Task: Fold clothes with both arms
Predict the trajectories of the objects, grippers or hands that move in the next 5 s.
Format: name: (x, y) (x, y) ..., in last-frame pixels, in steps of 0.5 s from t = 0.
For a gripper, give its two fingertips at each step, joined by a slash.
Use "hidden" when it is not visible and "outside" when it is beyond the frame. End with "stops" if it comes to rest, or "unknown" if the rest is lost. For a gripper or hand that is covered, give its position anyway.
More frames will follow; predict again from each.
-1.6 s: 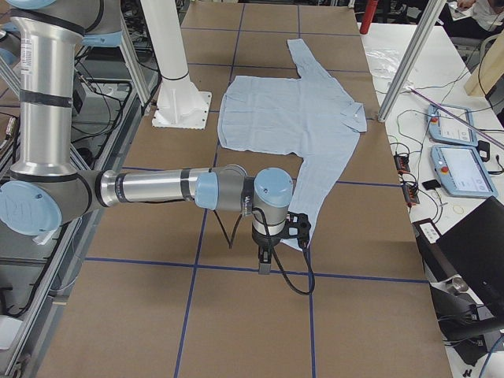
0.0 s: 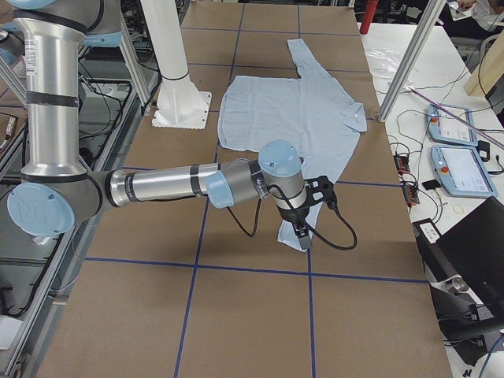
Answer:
robot's right gripper: (298, 219)/(307, 246) (308, 216)/(311, 241) (305, 226)/(305, 250) (299, 228)/(297, 246) (293, 231)/(292, 247) (289, 234)/(288, 248) (288, 240)/(288, 241) (295, 229)/(295, 229) (316, 186)/(316, 186) (336, 124)/(336, 124) (327, 95)/(327, 95)

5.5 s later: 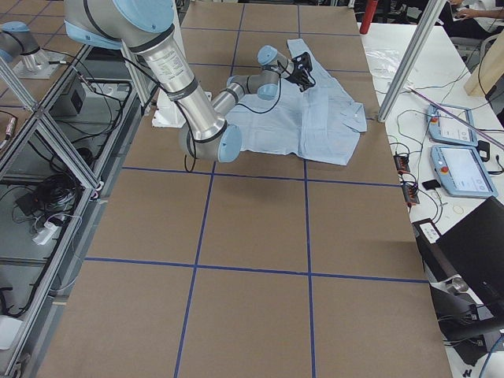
robot's left gripper: outside outside outside outside outside outside/(292, 5) (294, 19)/(292, 24) (291, 32)/(290, 35) (290, 39)/(290, 43) stops
robot's right gripper: (313, 87)/(313, 87) (307, 83)/(307, 83) (305, 79)/(305, 79) (304, 74)/(305, 80) (333, 89)/(334, 102) (361, 122)/(366, 140) (357, 145)/(361, 166) (353, 151)/(357, 172) (352, 154)/(355, 175) stops

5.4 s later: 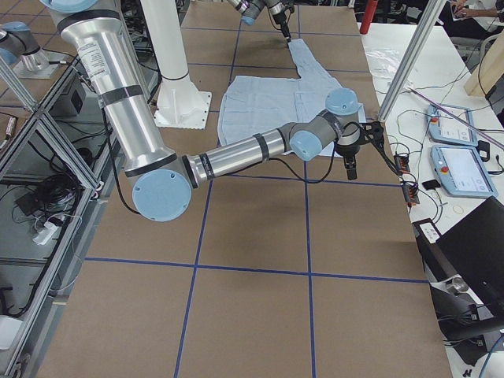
robot's left gripper: (289, 41)/(289, 44) (289, 41)/(289, 44) (289, 42)/(289, 43) (289, 43)/(289, 43) (293, 42)/(293, 42) (307, 39)/(307, 39) (326, 48)/(326, 48) (325, 67)/(325, 67) (304, 93)/(304, 93) (290, 109)/(290, 109) (286, 109)/(282, 113)

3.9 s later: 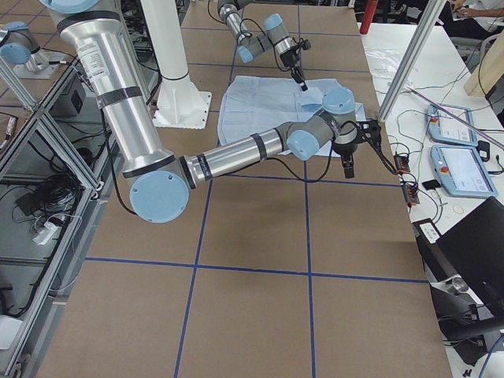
robot's left gripper: (307, 90)/(307, 91) (291, 108)/(291, 108) (287, 111)/(283, 114) (283, 83)/(276, 90) (274, 64)/(269, 71) (255, 66)/(254, 73) (242, 73)/(241, 80) (238, 77)/(238, 80) stops
robot's right gripper: (346, 155)/(350, 176) (346, 155)/(350, 177) (345, 154)/(348, 175) (321, 135)/(320, 154) (276, 128)/(272, 145) (256, 129)/(250, 145) (254, 130)/(248, 146) (254, 130)/(248, 147) (254, 131)/(248, 148) (248, 137)/(242, 153) (237, 140)/(232, 154)

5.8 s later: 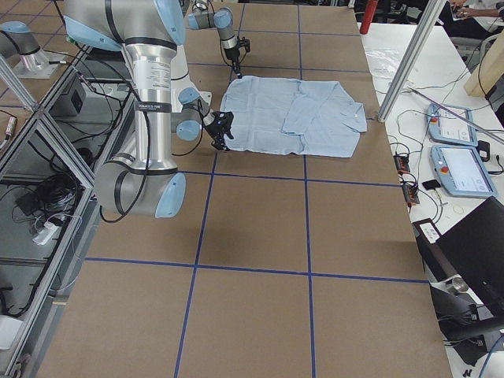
light blue shirt: (290, 117) (290, 117) (290, 117) (289, 117) (281, 115) (272, 113) (275, 114) (283, 116) (290, 118) stops
robot's left gripper: (240, 80)/(240, 80) (241, 80)/(241, 80) (241, 80)/(241, 80) (239, 77)/(239, 77) (226, 58)/(226, 58) (222, 38)/(222, 38) (261, 49)/(261, 49) (284, 43)/(284, 43) (302, 68)/(302, 68) (305, 75)/(305, 75) (306, 74)/(306, 75)
robot's right gripper: (232, 139)/(229, 151) (231, 143)/(228, 151) (228, 146)/(227, 148) (225, 145)/(225, 145) (209, 119)/(209, 119) (211, 109)/(211, 109) (248, 112)/(248, 112) (287, 106)/(287, 106) (310, 134)/(310, 134) (314, 152)/(314, 152) (316, 151)/(315, 154)

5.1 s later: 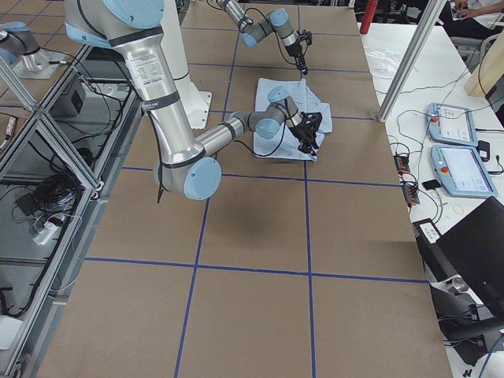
light blue shirt: (290, 120) (290, 120) (290, 120) (290, 120) (290, 118) (290, 115) (293, 111) (301, 106) (308, 100) (312, 98) (312, 98)
robot's left gripper: (306, 73)/(305, 75) (295, 65)/(293, 72) (268, 75)/(266, 82) (263, 81)/(262, 86) (262, 83)/(261, 86) (263, 82)/(263, 82) (293, 67)/(293, 67) (333, 64)/(333, 64) (349, 66)/(349, 68) (339, 60)/(337, 68) (331, 61)/(330, 69)
robot's right gripper: (316, 150)/(315, 155) (315, 138)/(311, 153) (315, 137)/(311, 152) (315, 137)/(311, 152) (315, 137)/(311, 152) (315, 137)/(311, 153) (315, 136)/(311, 152) (314, 135)/(310, 150) (315, 132)/(311, 147) (321, 117)/(315, 132) (317, 114)/(307, 125)

